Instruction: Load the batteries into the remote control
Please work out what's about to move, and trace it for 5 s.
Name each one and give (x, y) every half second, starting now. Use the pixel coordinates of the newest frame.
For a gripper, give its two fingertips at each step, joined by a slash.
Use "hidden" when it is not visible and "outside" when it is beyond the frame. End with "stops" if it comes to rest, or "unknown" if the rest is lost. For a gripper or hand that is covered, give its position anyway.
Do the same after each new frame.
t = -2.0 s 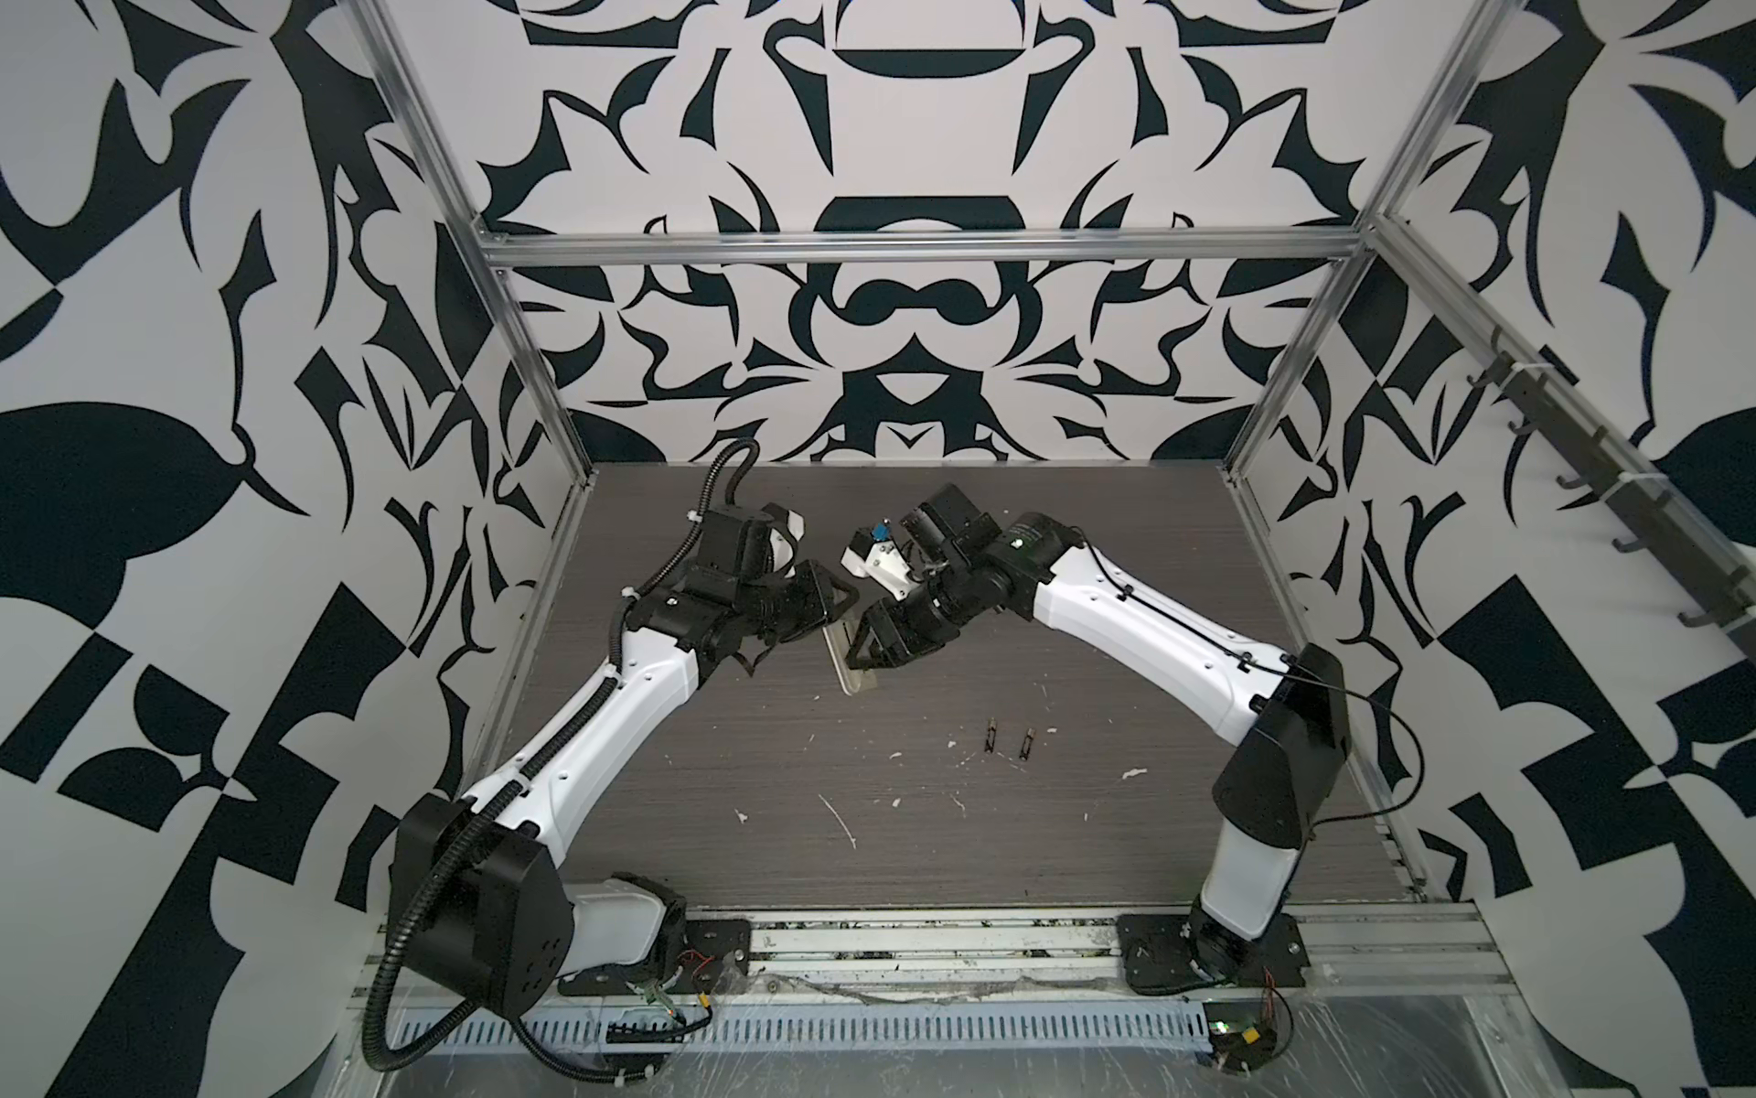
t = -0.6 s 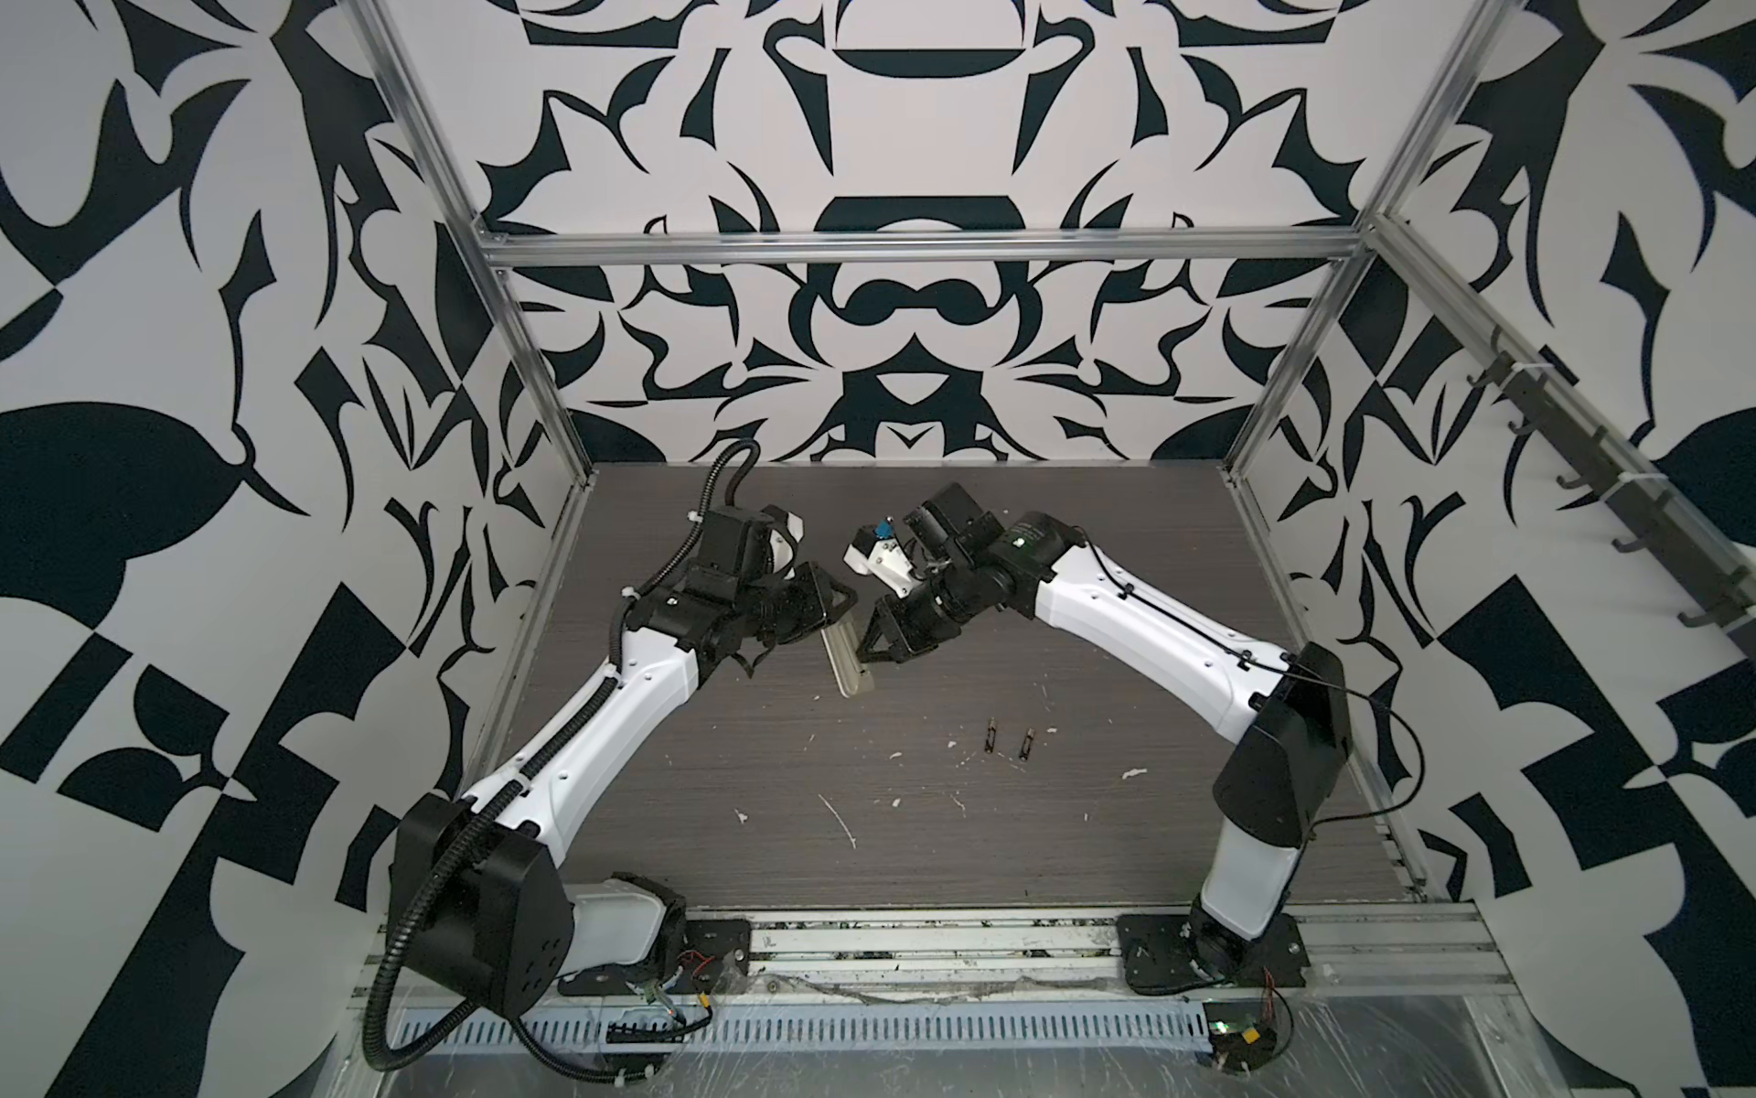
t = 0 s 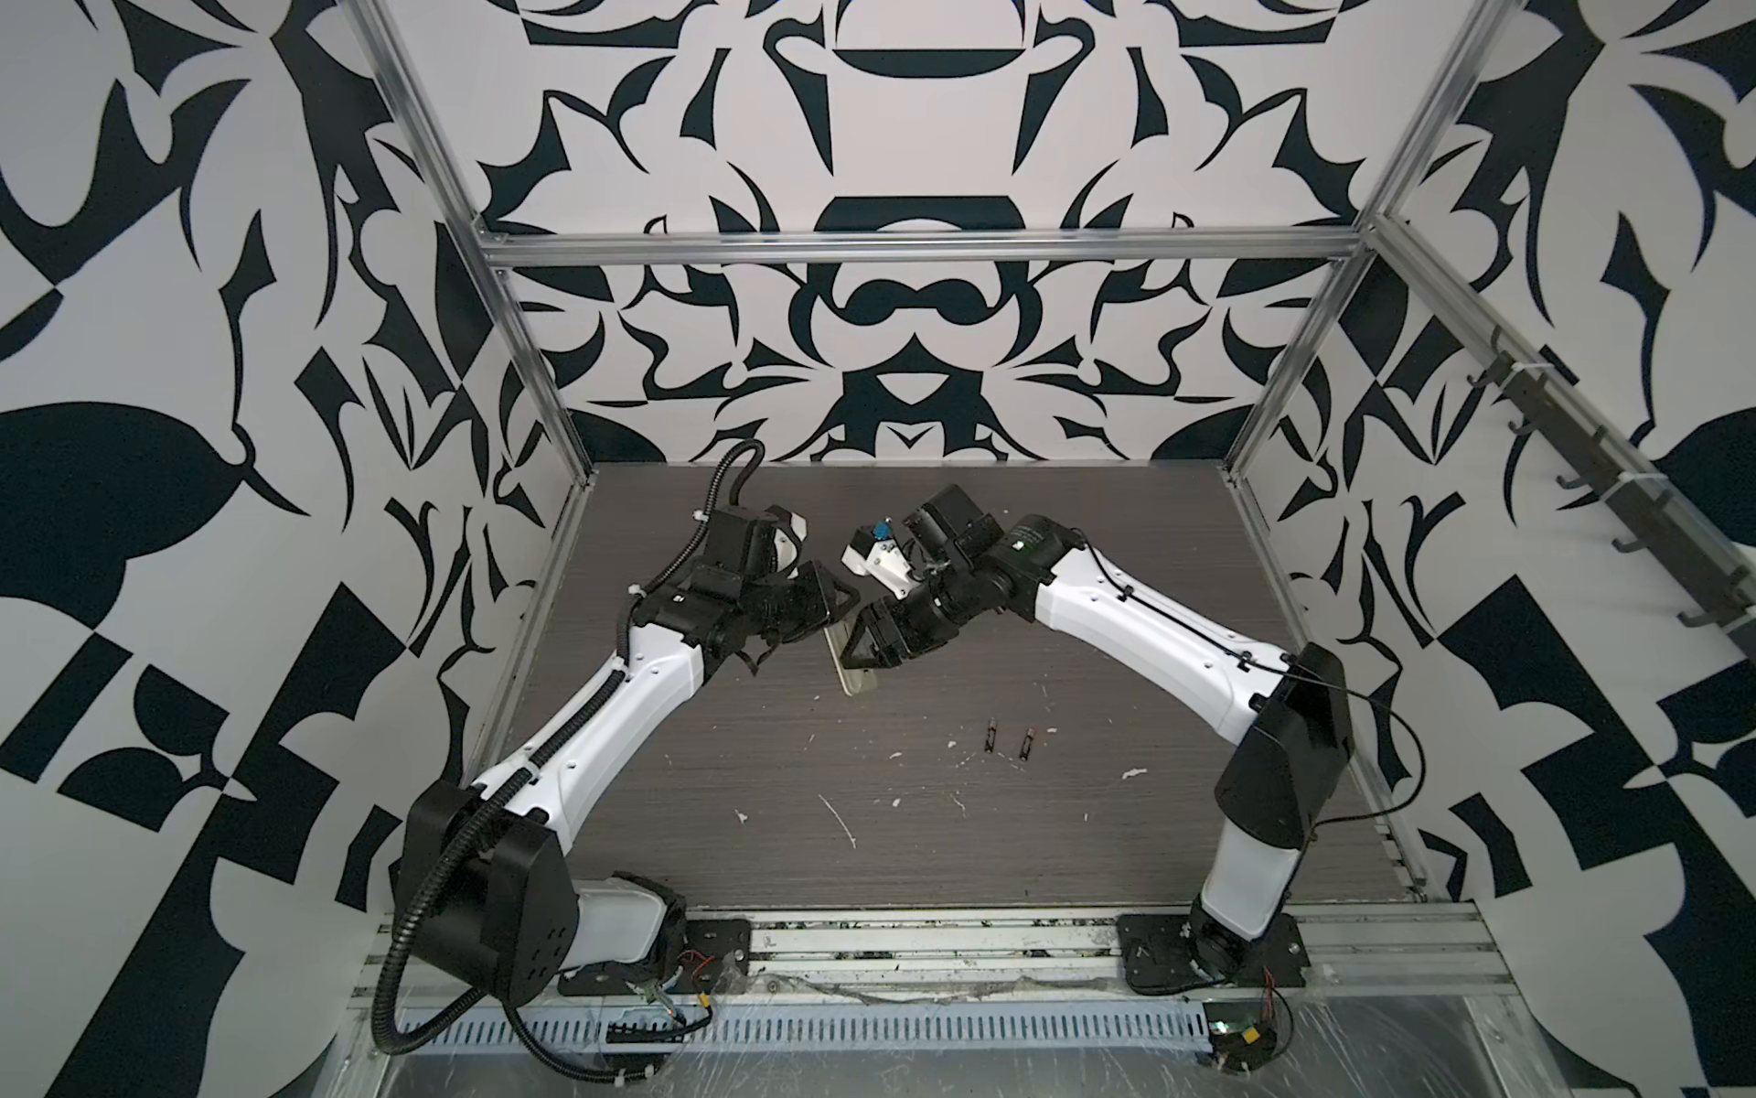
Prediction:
beige remote control: (848, 645) (848, 645) (848, 645) (848, 645) (847, 645) (841, 647) (832, 657) (822, 674) (818, 681) (821, 679) (843, 688)
beige battery cover: (856, 653) (856, 653) (856, 653) (856, 653) (858, 652) (872, 648) (903, 651) hidden hidden hidden hidden
robot's left gripper: (846, 604)/(859, 597) (849, 604)/(860, 598) (849, 603)/(861, 597) (846, 604)/(858, 598) (846, 604)/(859, 598) (843, 606)/(855, 600) (828, 623)/(841, 616) (818, 633)/(831, 626) (813, 640)/(827, 634) (815, 638)/(828, 631) (843, 644)/(855, 639)
robot's right gripper: (843, 661)/(872, 651) (846, 643)/(877, 634) (842, 635)/(859, 631) (845, 634)/(856, 631) (846, 633)/(857, 631) (852, 622)/(863, 619) (912, 625)/(925, 622) (931, 659)/(944, 655) (941, 658)/(974, 647) (968, 697)/(1016, 683) (1020, 720)/(1069, 722)

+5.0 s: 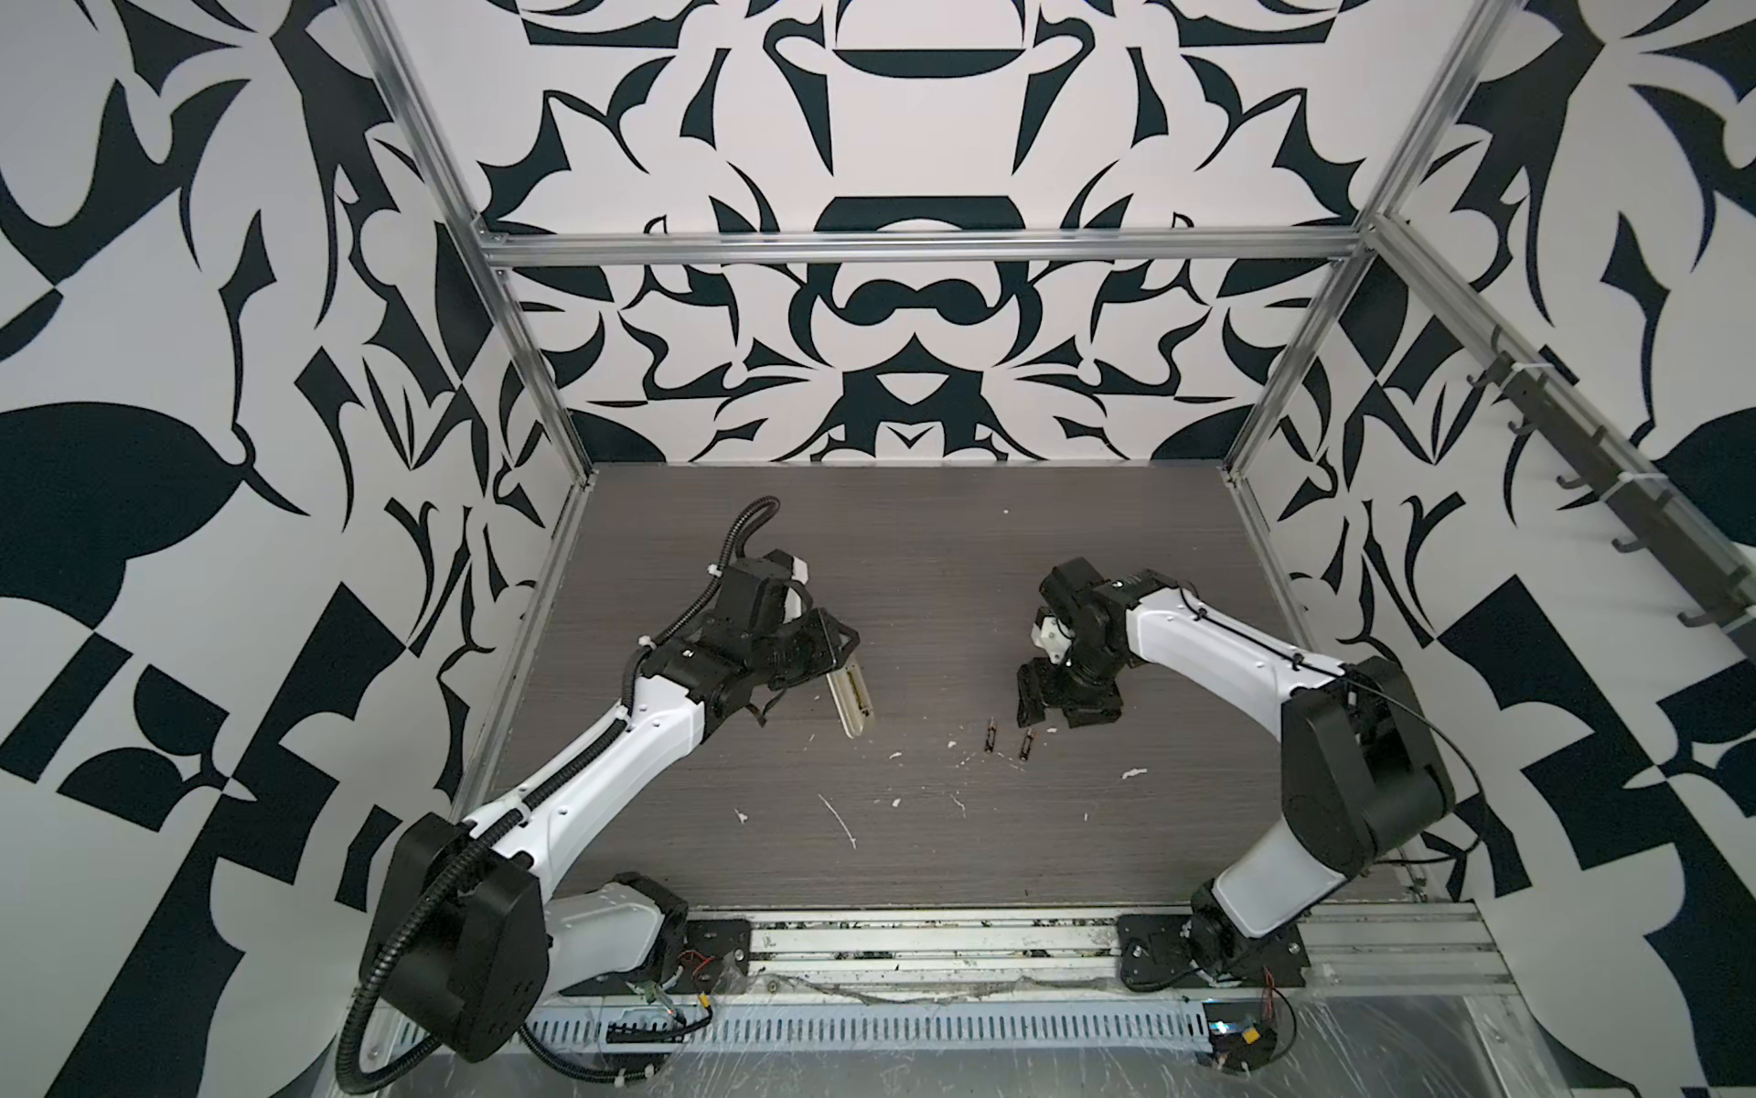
beige remote control: (845, 689) (860, 679) (871, 686) (879, 684) (889, 683) (896, 682) (903, 674) (905, 665) stops
small black battery: (1026, 744) (1026, 744) (1026, 744) (1031, 745) (1038, 736) (1008, 688) (946, 624) (920, 647) (919, 660) stops
robot's left gripper: (845, 644)/(858, 638) (859, 634)/(871, 629) (871, 643)/(883, 638) (875, 643)/(888, 637) (892, 640)/(903, 635) (903, 628)/(913, 625) (904, 624)/(914, 621) (905, 616)/(914, 611) (905, 606)/(913, 601) stops
robot's right gripper: (1021, 723)/(1068, 725) (1020, 734)/(1053, 736) (1018, 740)/(1040, 740) (1026, 741)/(1039, 740) (1031, 740)/(1038, 739) (1025, 654)/(1031, 653) (934, 612)/(939, 609) (911, 627)/(916, 623) (912, 637)/(917, 634) stops

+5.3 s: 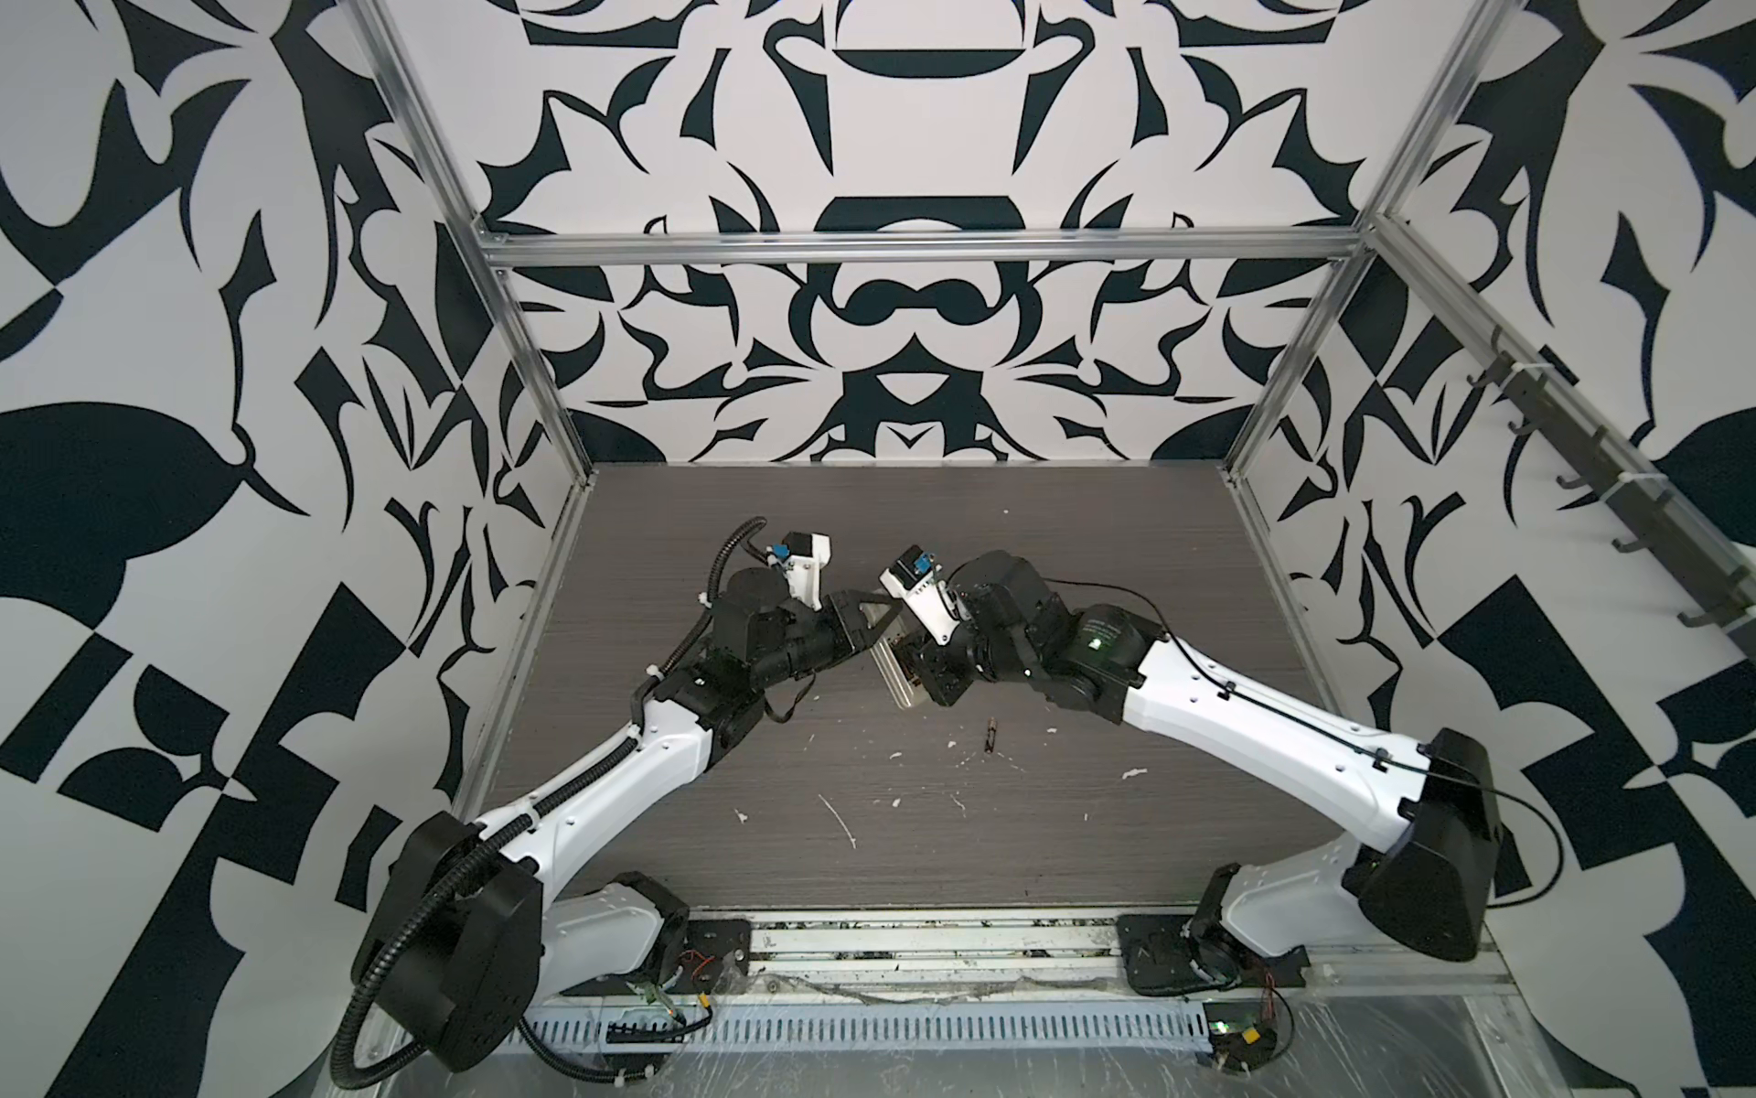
robot's right gripper: (900, 649)/(904, 645) (899, 654)/(910, 644) (906, 667)/(928, 646) (934, 656)/(959, 617) (939, 680)/(943, 649) (925, 676)/(926, 648) (909, 671)/(911, 646) (907, 672)/(908, 649) (906, 672)/(907, 655) stops

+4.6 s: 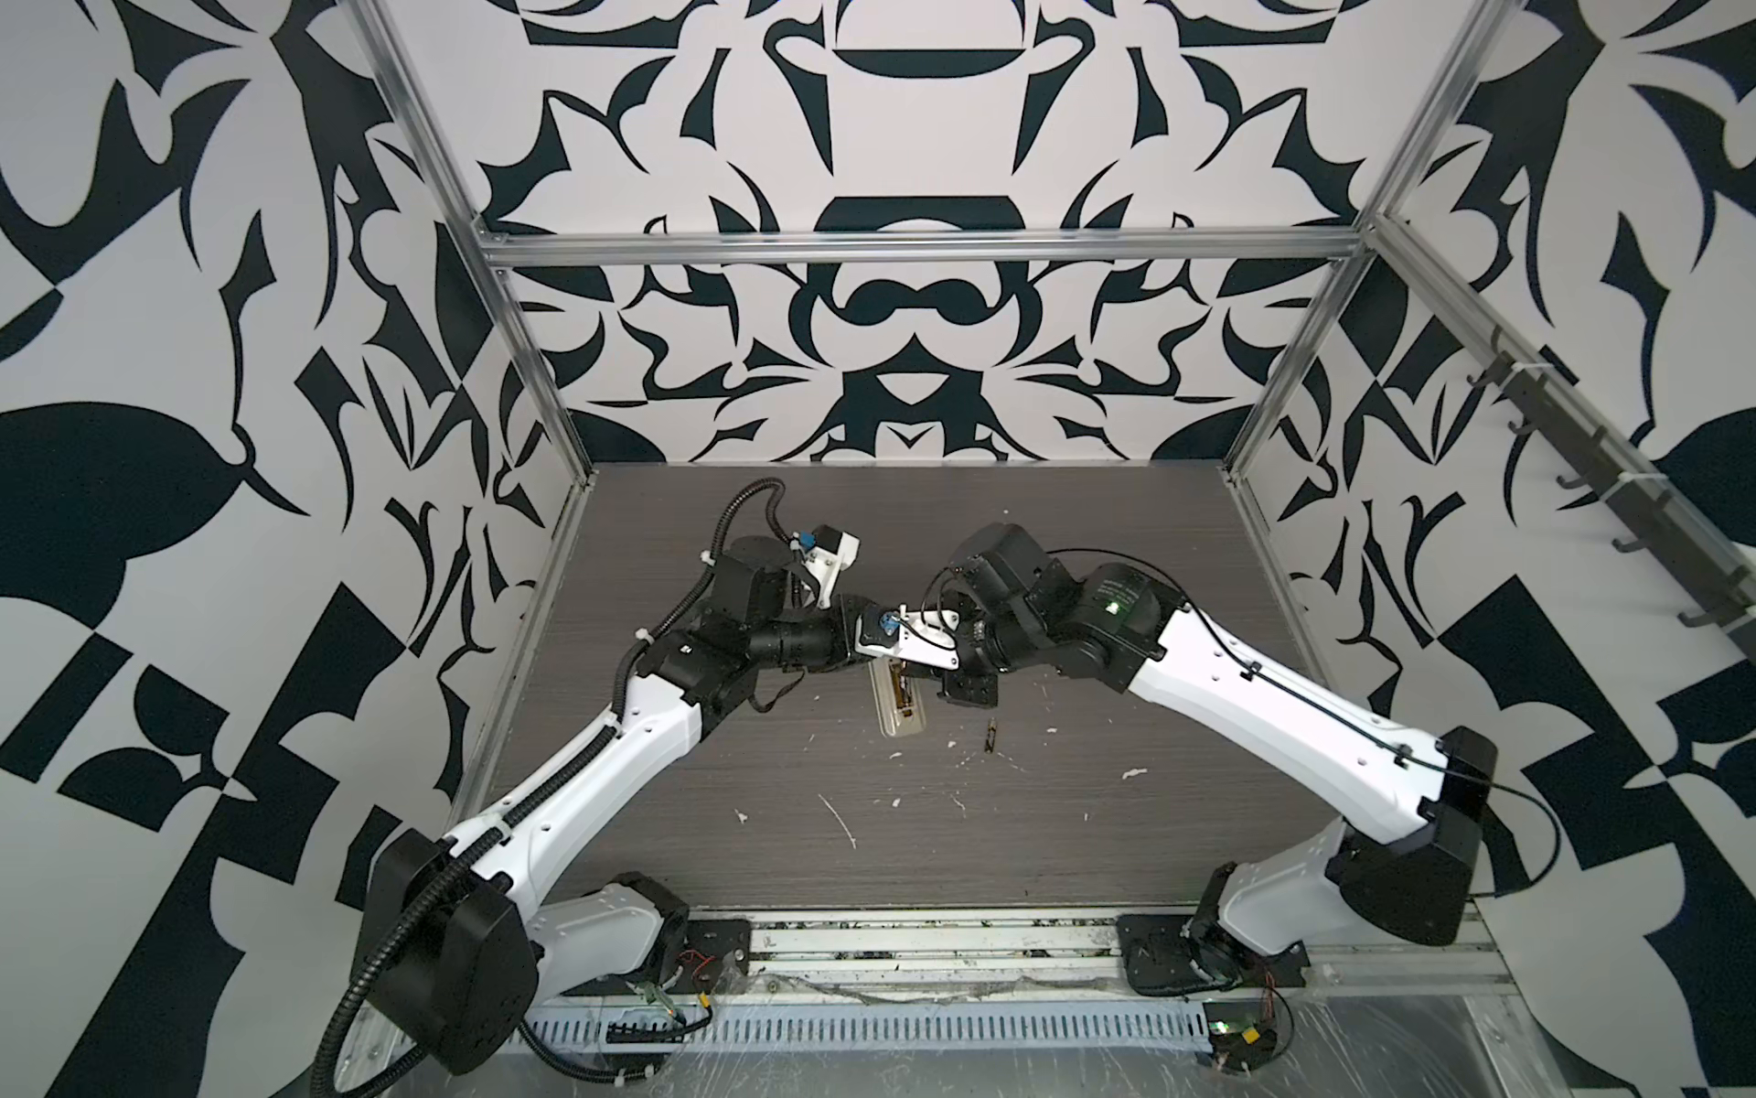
beige remote control: (895, 681) (889, 684) (889, 686) (891, 675) (889, 666) (888, 660) (887, 657) (886, 654) (877, 666) (860, 681) (856, 694)
small black battery: (903, 692) (900, 694) (900, 697) (900, 684) (900, 674) (897, 668) (897, 665) (897, 662) (888, 675) (871, 689) (864, 703)
robot's left gripper: (905, 631)/(914, 628) (903, 634)/(913, 630) (900, 637)/(910, 633) (902, 620)/(911, 617) (896, 616)/(905, 612) (889, 609)/(898, 605) (889, 608)/(898, 604) (885, 604)/(895, 600) (882, 609)/(892, 605) (855, 635)/(864, 630) (851, 646)/(860, 640)
robot's right gripper: (904, 675)/(904, 661) (901, 679)/(901, 666) (899, 693)/(899, 683) (918, 697)/(927, 653) (926, 661)/(962, 627) (906, 671)/(934, 646) (892, 665)/(916, 646) (893, 656)/(906, 646) (885, 662)/(927, 630) (979, 708)/(1026, 692) (977, 733)/(1015, 722)

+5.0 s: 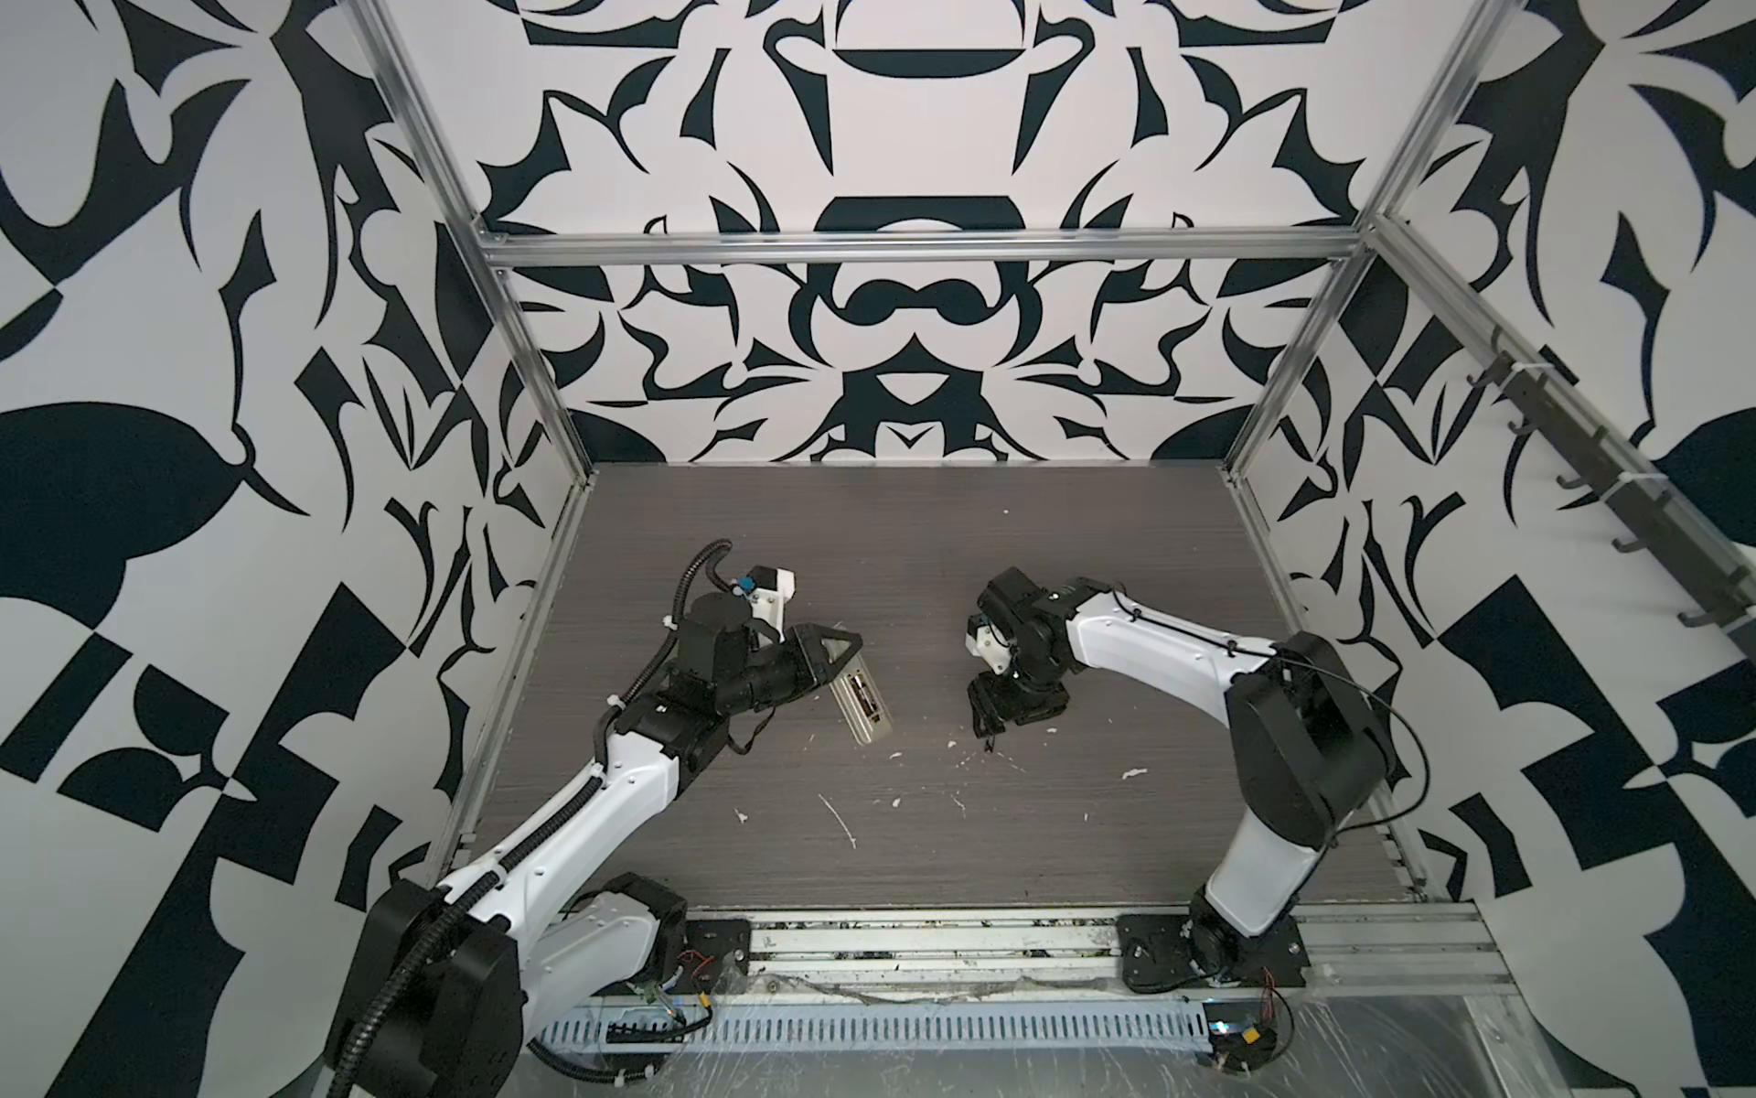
beige remote control: (856, 694) (859, 694) (860, 694) (864, 692) (864, 690) (855, 696) (840, 684) (824, 683) stops
small black battery: (864, 703) (867, 700) (868, 699) (872, 698) (873, 697) (864, 704) (851, 692) (835, 692) stops
robot's right gripper: (977, 733)/(1015, 722) (984, 745)/(1008, 734) (994, 741)/(1000, 737) (988, 745)/(993, 739) (972, 757)/(989, 735) (959, 731)/(983, 713) (926, 679)/(966, 682) (936, 684)/(985, 723) (951, 698)/(987, 744) (968, 711)/(997, 758) (975, 710)/(998, 755)

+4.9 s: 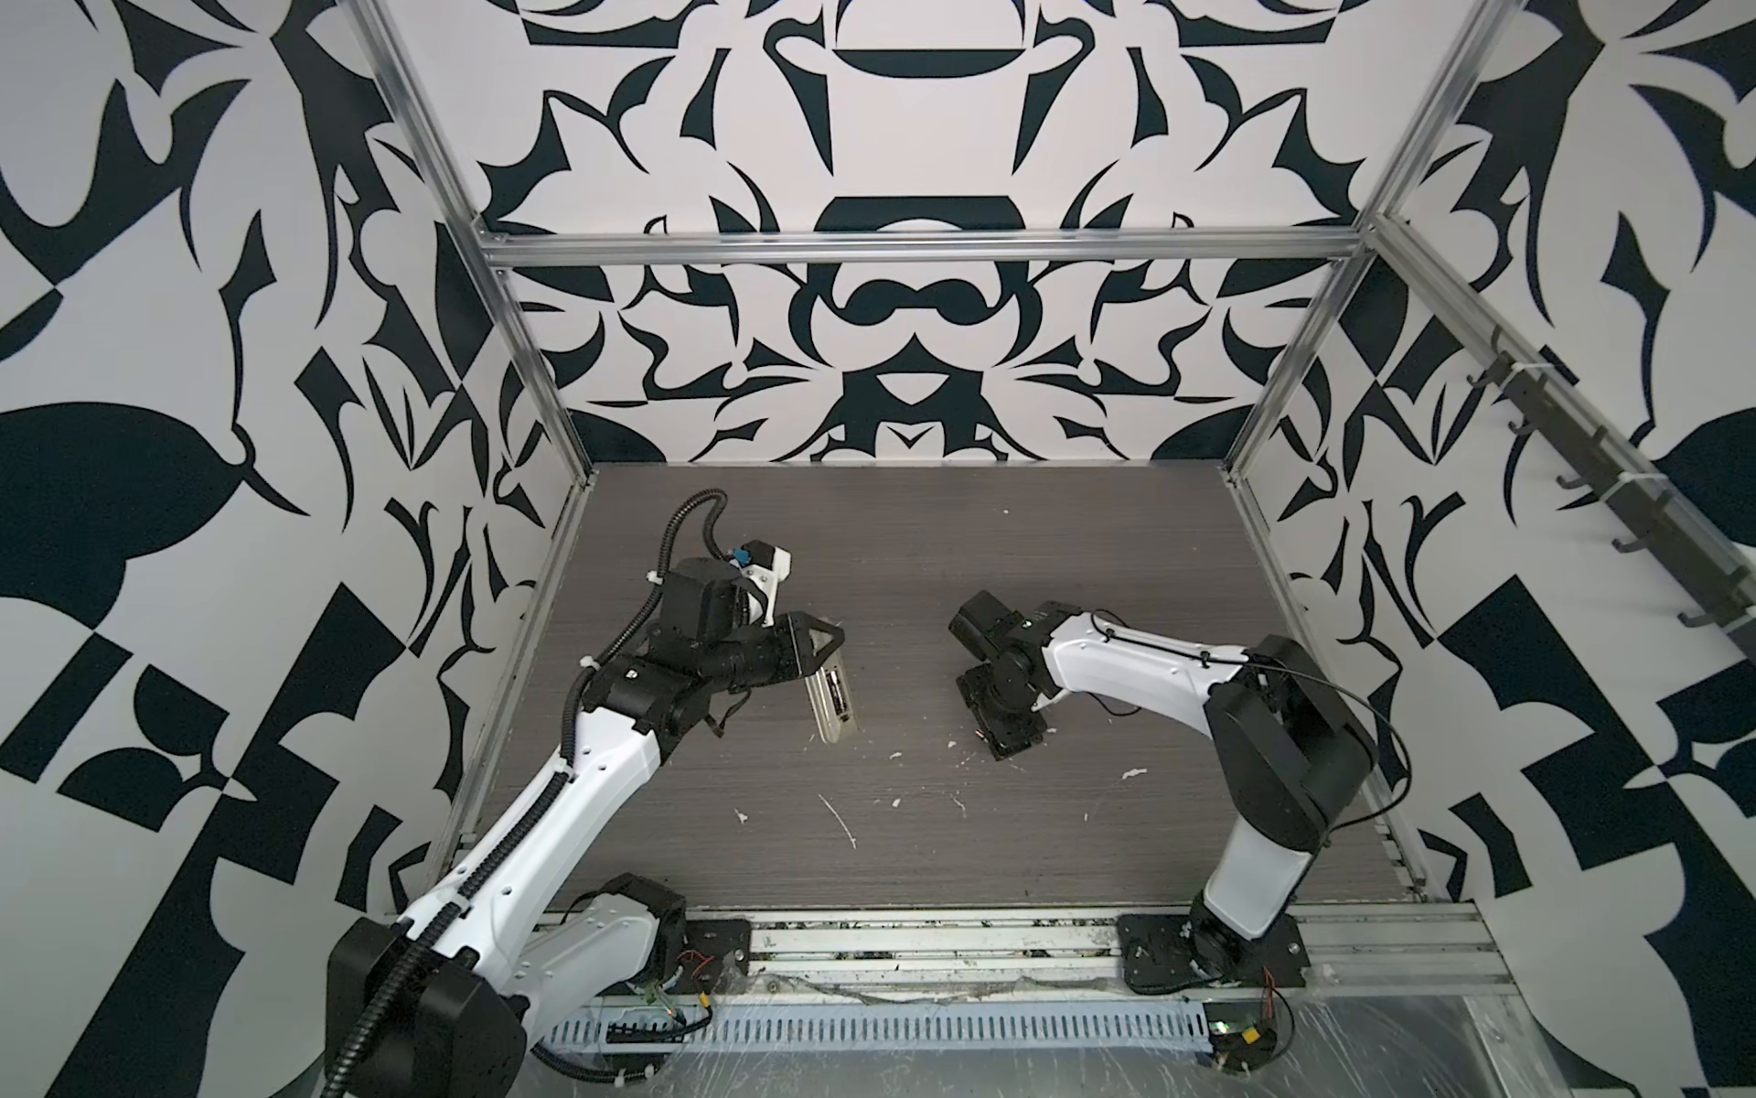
beige remote control: (826, 692) (829, 692) (830, 692) (831, 691) (832, 696) (834, 714) (834, 720) (834, 724) (840, 729) stops
small black battery: (837, 700) (837, 700) (839, 700) (840, 699) (842, 704) (842, 722) (842, 726) (844, 732) (850, 736) stops
robot's left gripper: (829, 638)/(842, 635) (831, 640)/(843, 637) (833, 640)/(846, 638) (834, 640)/(846, 637) (837, 641)/(849, 638) (840, 664)/(851, 660) (836, 670)/(848, 666) (835, 672)/(847, 668) (845, 679)/(856, 675) stops
robot's right gripper: (974, 708)/(998, 753) (976, 716)/(996, 756) (986, 731)/(998, 757) (991, 744)/(997, 757) stops

